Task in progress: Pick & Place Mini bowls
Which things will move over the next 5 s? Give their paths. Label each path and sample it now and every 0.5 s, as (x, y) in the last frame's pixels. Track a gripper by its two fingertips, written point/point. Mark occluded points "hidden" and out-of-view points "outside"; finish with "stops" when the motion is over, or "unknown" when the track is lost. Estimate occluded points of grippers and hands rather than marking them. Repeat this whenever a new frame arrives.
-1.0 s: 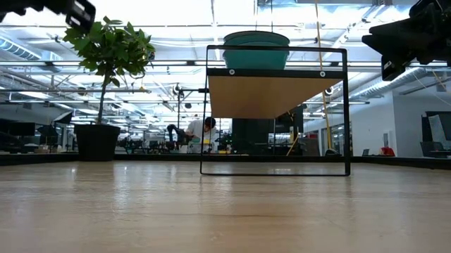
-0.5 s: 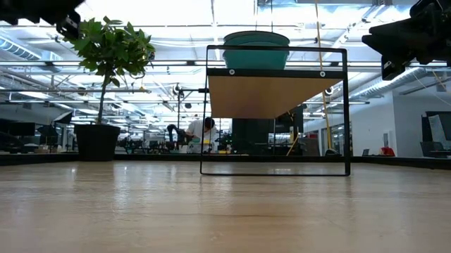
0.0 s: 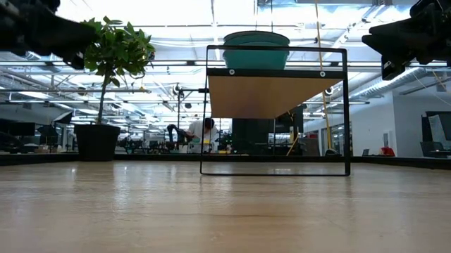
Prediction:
left gripper: (98, 35)/(94, 29) (101, 42)/(97, 35) (104, 49)/(99, 42) (106, 56)/(102, 49) stops
right gripper: (362, 39)/(370, 30) (362, 43)/(370, 34) (362, 46)/(369, 38) (362, 49)/(369, 41) (370, 34)/(381, 25) (372, 25)/(384, 16) (353, 39)/(361, 32) (346, 49)/(351, 42) (347, 54)/(353, 47) (348, 60)/(355, 53) (349, 65)/(355, 58)

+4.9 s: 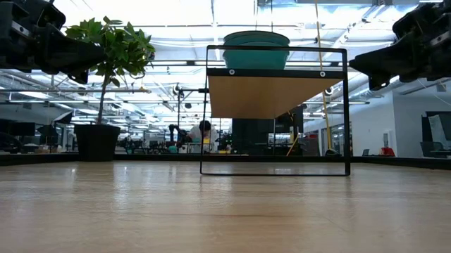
right gripper: (349, 64)/(356, 57) (348, 67)/(353, 60) (346, 70)/(351, 63) stops

